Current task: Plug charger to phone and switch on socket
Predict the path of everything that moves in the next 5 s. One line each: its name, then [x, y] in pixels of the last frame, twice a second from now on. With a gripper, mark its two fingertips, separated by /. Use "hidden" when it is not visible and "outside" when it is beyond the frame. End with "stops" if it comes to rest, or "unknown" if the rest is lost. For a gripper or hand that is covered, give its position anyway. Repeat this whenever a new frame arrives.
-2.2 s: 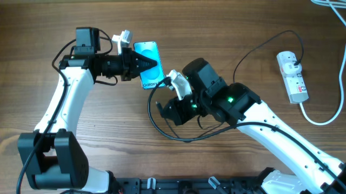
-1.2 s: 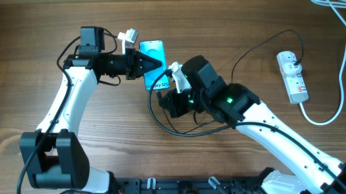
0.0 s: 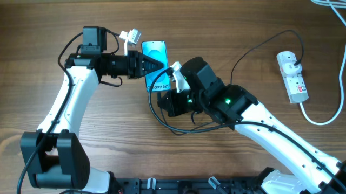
blue-screen Galaxy phone: [156, 66] [158, 68] [162, 71] [162, 68] [160, 67] [172, 67] [182, 77] [183, 86] [181, 89] stops
black charger cable: [231, 86] [231, 88] [233, 89] [233, 88] [235, 88] [239, 87] [243, 89] [245, 91] stops
robot's left gripper: [162, 66]/[162, 66] [163, 67]/[164, 67] [168, 70]/[168, 70] [168, 68]/[168, 67] [168, 65]/[168, 65] [162, 64]/[170, 63] [132, 76]/[153, 68] [123, 77]/[146, 69] stops
robot's right gripper: [159, 102]/[160, 102] [146, 100]/[164, 92] [161, 86]/[178, 79] [160, 84]/[165, 82] [160, 83]/[161, 83] [175, 79]/[175, 79] [184, 90]/[184, 90] [182, 98]/[182, 98] stops

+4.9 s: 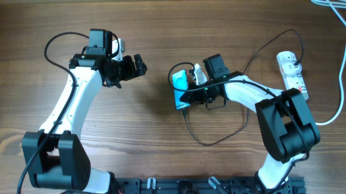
robot's right gripper: [182, 100]/[183, 100] [182, 100]/[183, 100] [182, 99]/[188, 100] [178, 98]/[189, 99] [177, 96]/[190, 99] [173, 94]/[191, 98] [176, 93]/[196, 97] [206, 94]/[232, 96] [255, 84]/[280, 96] [288, 84]/[310, 101] [303, 75]/[323, 94]

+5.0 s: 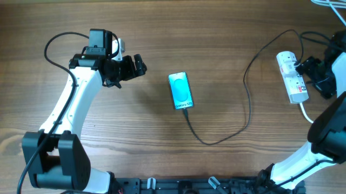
robot's right gripper: [303, 75]/[323, 94] [313, 76]/[330, 97] [307, 77]/[324, 97] [304, 75]/[322, 93] [303, 74]/[322, 92] [301, 75]/[319, 93] [301, 76]/[319, 93] [299, 74]/[317, 92] [299, 74]/[317, 92] [299, 74]/[316, 92] [297, 75]/[314, 93]

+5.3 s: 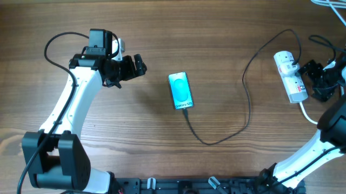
robot's left gripper: [123, 77]/[145, 69] [123, 77]/[145, 69] [123, 77]/[145, 69] [123, 77]/[145, 69] [123, 77]/[145, 69] [123, 77]/[145, 69] [123, 77]/[145, 69] [123, 77]/[145, 69] [119, 72]/[143, 64] [117, 81]/[141, 73] [125, 96]/[148, 91]
robot's right gripper: [296, 76]/[312, 95] [309, 76]/[322, 90] [316, 76]/[326, 86] [303, 89]/[313, 102] [304, 76]/[320, 96] [315, 61]/[331, 80] stops

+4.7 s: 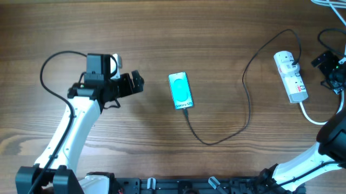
robot's left gripper: [120, 88]/[142, 81] [128, 99]/[151, 95] [130, 106]/[151, 103] [130, 107]/[151, 105] [130, 107]/[151, 106] [130, 109]/[151, 108] [130, 110]/[151, 110] [130, 111]/[151, 112] [128, 115]/[149, 115] [125, 120]/[147, 119] [122, 124]/[144, 123]

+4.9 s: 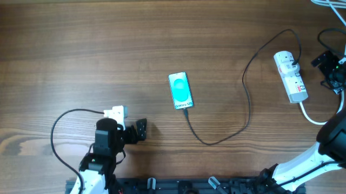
robot's left gripper: [123, 123]/[145, 122] [122, 123]/[144, 122] [120, 114]/[142, 114] [114, 107]/[137, 108] [110, 103]/[135, 106] stops
robot's right gripper: [315, 61]/[331, 80] [315, 61]/[331, 80] [315, 61]/[331, 80] [315, 61]/[331, 80] [315, 61]/[331, 80] [315, 61]/[331, 80] [315, 61]/[331, 80] [315, 61]/[331, 80] [330, 47]/outside [315, 23]/[339, 40] [283, 17]/[310, 29]

